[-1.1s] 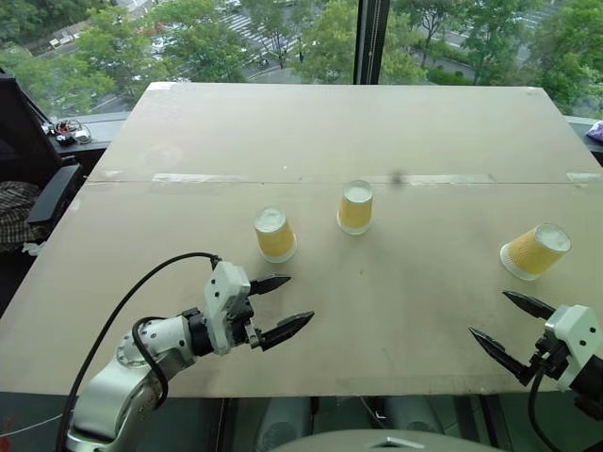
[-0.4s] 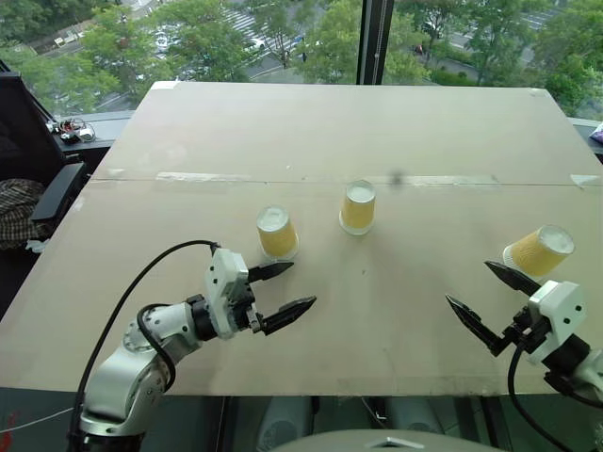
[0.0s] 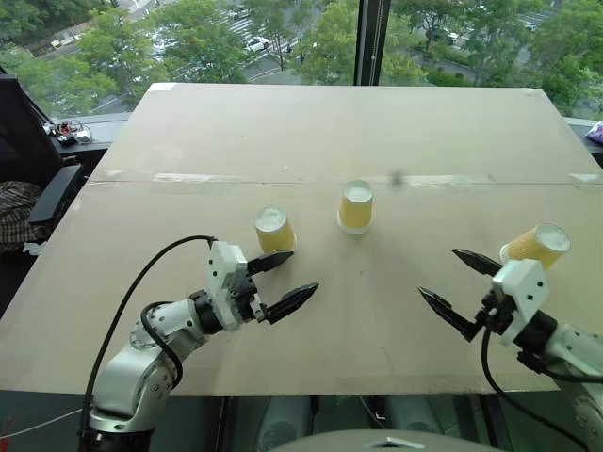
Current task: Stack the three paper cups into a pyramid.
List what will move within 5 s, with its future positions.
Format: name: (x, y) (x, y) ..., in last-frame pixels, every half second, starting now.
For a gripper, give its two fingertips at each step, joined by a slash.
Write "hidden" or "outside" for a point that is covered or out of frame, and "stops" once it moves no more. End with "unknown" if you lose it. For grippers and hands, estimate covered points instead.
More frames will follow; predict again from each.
yellow paper cup: (355, 208) (352, 208) (350, 208) (376, 224) (409, 243) (398, 250) (394, 252) (394, 252) (397, 252) (398, 252) (402, 252)
yellow paper cup: (275, 235) (271, 235) (271, 235) (269, 236) (266, 237) (269, 236) (273, 234) (273, 234) (313, 239) (353, 251) (359, 248)
left gripper: (294, 251)/(319, 283) (268, 262)/(289, 300) (253, 266)/(276, 306) (260, 267)/(281, 308) (269, 268)/(288, 313) (248, 246)/(272, 280) (231, 222)/(259, 245) (263, 215)/(285, 234) (304, 218)/(322, 238) (348, 228)/(363, 254) (350, 223)/(365, 257)
right gripper: (417, 287)/(451, 250) (355, 228)/(388, 199) (328, 201)/(361, 180) (358, 216)/(385, 197) (392, 235)/(418, 214) (388, 261)/(415, 227) (396, 288)/(422, 241) (416, 330)/(437, 271) (421, 330)/(449, 275) (426, 331)/(461, 281) (455, 319)/(496, 275)

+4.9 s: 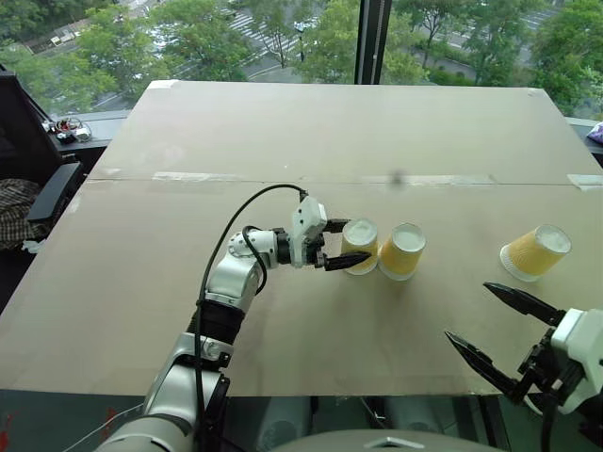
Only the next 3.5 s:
yellow paper cup: (536, 254) (536, 254) (533, 251) (531, 247) (504, 237) (437, 217) (392, 212) (388, 218)
left gripper: (356, 221)/(372, 254) (326, 231)/(336, 270) (327, 239)/(331, 290) (333, 243)/(338, 299) (321, 243)/(330, 296) (289, 246)/(303, 289) (270, 251)/(287, 290) (270, 253)/(288, 292)
right gripper: (444, 331)/(482, 283) (499, 273)/(549, 240) (542, 246)/(598, 235) (526, 237)/(562, 231) (494, 231)/(523, 219) (428, 218)/(454, 194) (383, 220)/(407, 184) (377, 235)/(403, 187)

